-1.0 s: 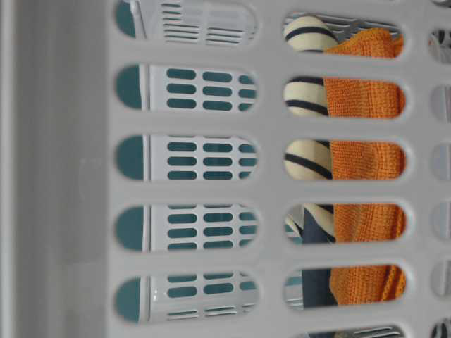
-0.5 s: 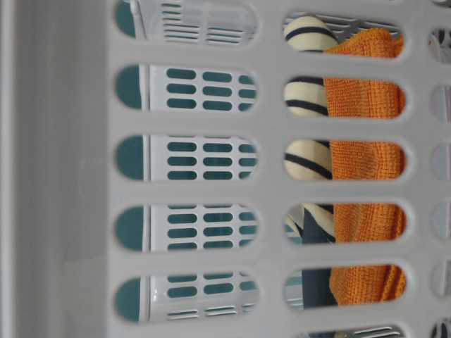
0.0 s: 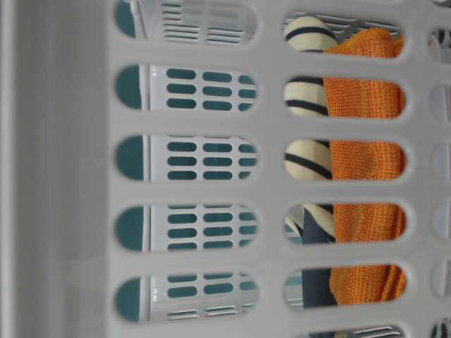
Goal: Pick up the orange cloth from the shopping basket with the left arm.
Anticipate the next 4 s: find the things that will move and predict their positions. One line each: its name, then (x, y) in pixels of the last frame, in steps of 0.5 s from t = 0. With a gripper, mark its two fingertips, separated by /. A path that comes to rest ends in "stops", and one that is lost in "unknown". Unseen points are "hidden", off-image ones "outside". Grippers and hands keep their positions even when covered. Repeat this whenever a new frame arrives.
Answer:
orange cloth: (373, 170) (373, 170) (374, 172) (377, 177) (370, 190) (274, 182) (70, 123) hidden hidden
gripper: outside (227, 173)/(223, 190) (352, 163)/(347, 181) (419, 167)/(409, 183) (391, 172)/(386, 187) (351, 177)/(350, 193) outside outside outside

